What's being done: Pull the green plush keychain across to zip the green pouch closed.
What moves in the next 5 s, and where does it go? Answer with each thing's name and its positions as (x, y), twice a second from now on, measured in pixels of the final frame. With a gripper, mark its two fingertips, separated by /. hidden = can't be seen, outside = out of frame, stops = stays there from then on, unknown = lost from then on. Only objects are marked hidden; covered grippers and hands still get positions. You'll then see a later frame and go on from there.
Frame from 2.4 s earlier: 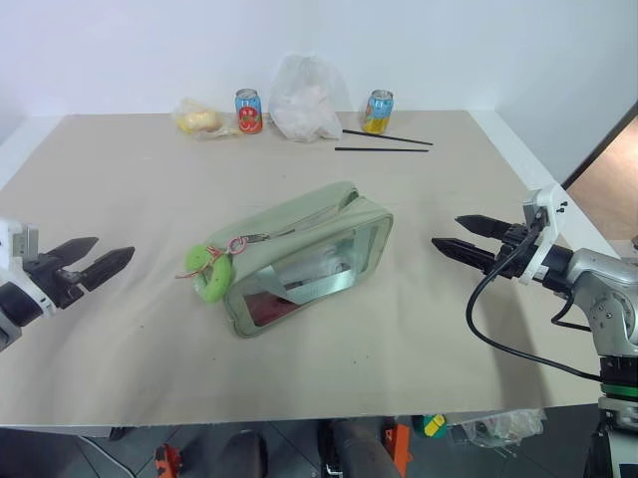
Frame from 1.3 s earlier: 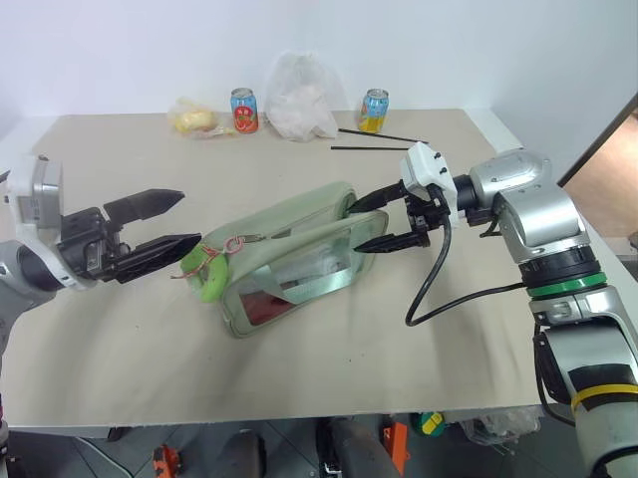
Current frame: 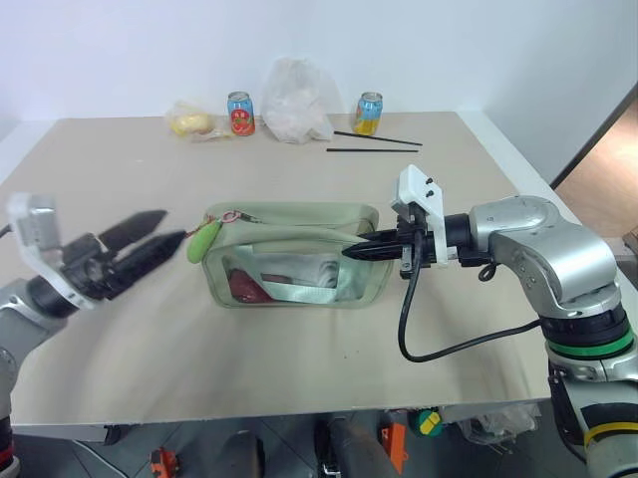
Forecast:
green plush keychain: (203, 241) (201, 240) (205, 230) (237, 208) (259, 207) (260, 210) (260, 211) (262, 211) (267, 212) stops
left gripper: (167, 211)/(186, 233) (192, 233)/(204, 252) (197, 224)/(203, 231) (227, 194)/(232, 200) (253, 209)/(260, 222) (204, 207)/(213, 224) (194, 230)/(206, 245) (204, 250)/(218, 258) (209, 250)/(221, 255) (214, 252)/(226, 258) (213, 253)/(225, 259)
right gripper: (354, 237)/(341, 252) (350, 235)/(336, 249) (350, 233)/(337, 247) (348, 232)/(334, 246) (347, 232)/(334, 246) (345, 233)/(332, 246) (345, 234)/(332, 247) (348, 235)/(335, 249) (364, 212)/(354, 245) (299, 191)/(296, 242) (273, 207)/(271, 229)

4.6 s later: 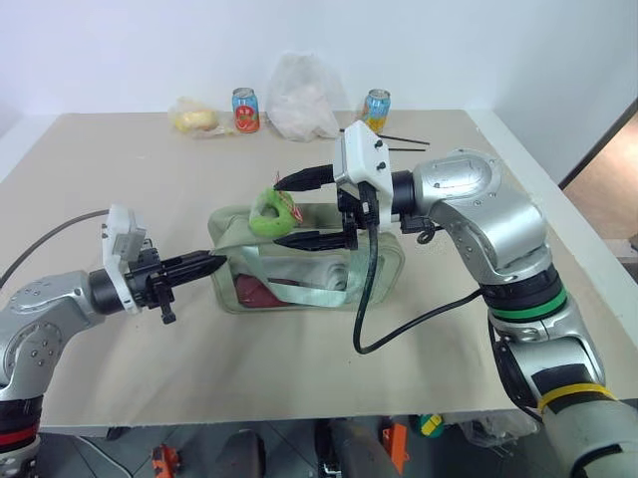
green plush keychain: (272, 213) (268, 208) (286, 202) (383, 181) (349, 195) (355, 192) (359, 193) (371, 189) (404, 183) (400, 256) (400, 279)
right gripper: (273, 187)/(273, 241) (273, 214)/(270, 225) (300, 202)/(296, 213) (419, 198)/(418, 203) (467, 222)/(464, 225) (388, 142)/(371, 170) (350, 173)/(340, 201) (354, 184)/(348, 200) (393, 178)/(385, 188) (392, 248)/(388, 255) (397, 240)/(392, 254)

